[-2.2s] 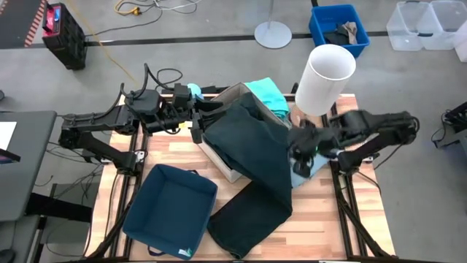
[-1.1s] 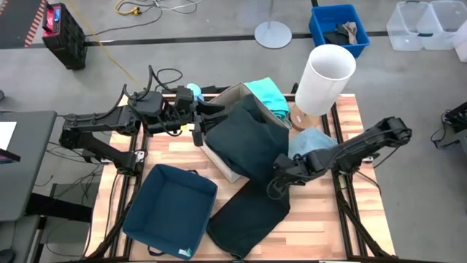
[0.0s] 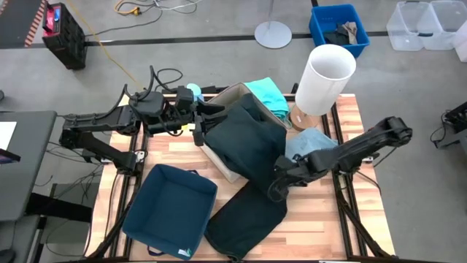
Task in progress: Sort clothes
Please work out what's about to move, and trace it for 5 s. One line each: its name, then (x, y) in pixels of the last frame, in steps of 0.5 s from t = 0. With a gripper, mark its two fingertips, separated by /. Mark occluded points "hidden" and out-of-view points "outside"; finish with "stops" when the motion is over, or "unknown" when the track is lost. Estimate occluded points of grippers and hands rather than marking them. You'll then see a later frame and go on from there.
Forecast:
dark trousers: (247, 172) (250, 161) (255, 153) (260, 153) (261, 158) (260, 156) (260, 156) (260, 156) (259, 156) (257, 157) (254, 151)
robot's right gripper: (280, 178)/(280, 178) (278, 163)/(278, 163) (274, 110)/(274, 110) (240, 119)/(240, 119) (230, 135)/(233, 128) (253, 123)/(258, 112) (287, 146)/(292, 135) (292, 156)/(297, 146) (285, 154)/(290, 144) (281, 157)/(282, 154) (278, 152)/(278, 152)

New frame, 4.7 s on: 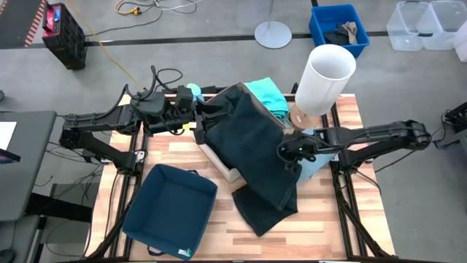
dark trousers: (257, 157) (252, 148) (247, 123) (238, 108) (233, 123) stops
robot's left gripper: (224, 107)/(227, 114) (224, 107)/(227, 114) (223, 106)/(227, 113) (223, 106)/(227, 113) (223, 107)/(227, 114) (224, 108)/(227, 114) (223, 111)/(226, 117) (226, 102)/(227, 110) (225, 108)/(223, 116) (225, 114)/(223, 123) (225, 115)/(223, 124)
robot's right gripper: (279, 157)/(279, 157) (277, 139)/(277, 139) (270, 93)/(270, 93) (245, 63)/(245, 63) (226, 96)/(226, 96) (250, 121)/(250, 121) (251, 113)/(255, 105) (239, 126)/(241, 121) (225, 138)/(225, 138) (232, 134)/(232, 134) (230, 133)/(230, 133)

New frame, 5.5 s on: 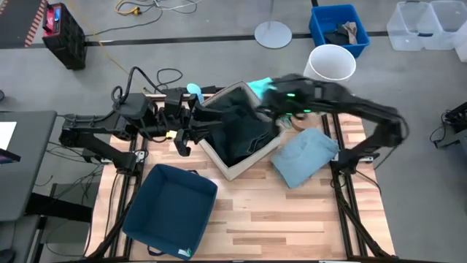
light blue garment: (305, 156) (305, 156) (305, 156) (305, 156) (305, 155) (304, 152) (299, 161) (281, 182) (265, 181) (246, 176) (227, 171)
robot's left gripper: (225, 115)/(224, 124) (226, 114)/(225, 123) (225, 113)/(226, 122) (225, 113)/(226, 121) (225, 114)/(226, 122) (225, 112)/(227, 119) (225, 112)/(227, 120) (225, 110)/(227, 117) (229, 120)/(229, 129) (237, 137)/(235, 152) (238, 142)/(238, 157)
robot's right gripper: (255, 112)/(255, 111) (303, 132)/(303, 130) (306, 158)/(308, 154) (299, 178)/(299, 165) (298, 185)/(298, 172) (293, 178)/(296, 169) (292, 182)/(292, 181) (298, 181)/(298, 180) (293, 169)/(293, 169) (264, 149)/(264, 149) (248, 145)/(248, 145)

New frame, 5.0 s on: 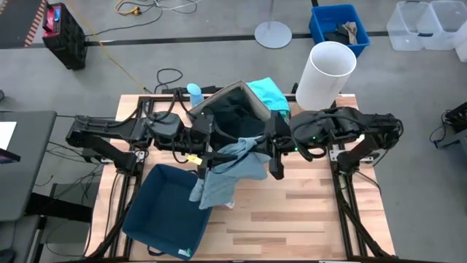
light blue garment: (227, 171) (227, 172) (224, 173) (174, 210) (163, 212) (164, 206) stops
robot's left gripper: (238, 142)/(238, 157) (240, 145)/(240, 156) (230, 155)/(230, 158) (176, 189)/(174, 191) (177, 193)/(177, 195) (187, 198)/(188, 202) (181, 203)/(185, 215) (180, 177)/(185, 189) (201, 131)/(210, 142) (241, 93)/(250, 99) (244, 71)/(253, 73)
robot's right gripper: (248, 145)/(248, 145) (245, 147)/(245, 147) (258, 154)/(258, 148) (273, 146)/(272, 135) (272, 141)/(272, 131) (272, 141)/(272, 131) (272, 142)/(272, 131) (272, 141)/(272, 131) (271, 141)/(271, 131) (286, 131)/(286, 122) (288, 133)/(288, 126)

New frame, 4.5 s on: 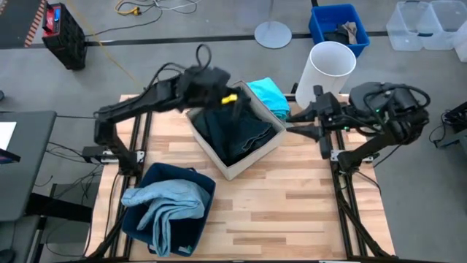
robot's left gripper: (241, 93)/(250, 99) (244, 71)/(253, 73) (249, 68)/(257, 68) (223, 36)/(231, 39) (183, 47)/(190, 54) (171, 51)/(178, 58) stops
robot's right gripper: (286, 131)/(286, 122) (288, 133)/(288, 126) (284, 122)/(285, 115) (247, 98)/(250, 92) (233, 60)/(238, 58) (241, 64)/(244, 64) (253, 74)/(253, 74) (256, 79)/(256, 79) (262, 79)/(262, 79) (265, 82)/(265, 82) (267, 80)/(267, 80)

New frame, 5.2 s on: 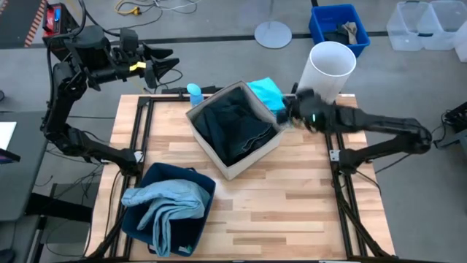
robot's right gripper: (281, 100)/(281, 100) (295, 133)/(295, 132) (297, 137)/(297, 137) (290, 124)/(290, 124) (287, 121)/(287, 121) (283, 118)/(283, 118) (281, 113)/(282, 116) (283, 105)/(284, 114) (282, 109)/(284, 118) (280, 117)/(280, 117) (276, 128)/(276, 128)

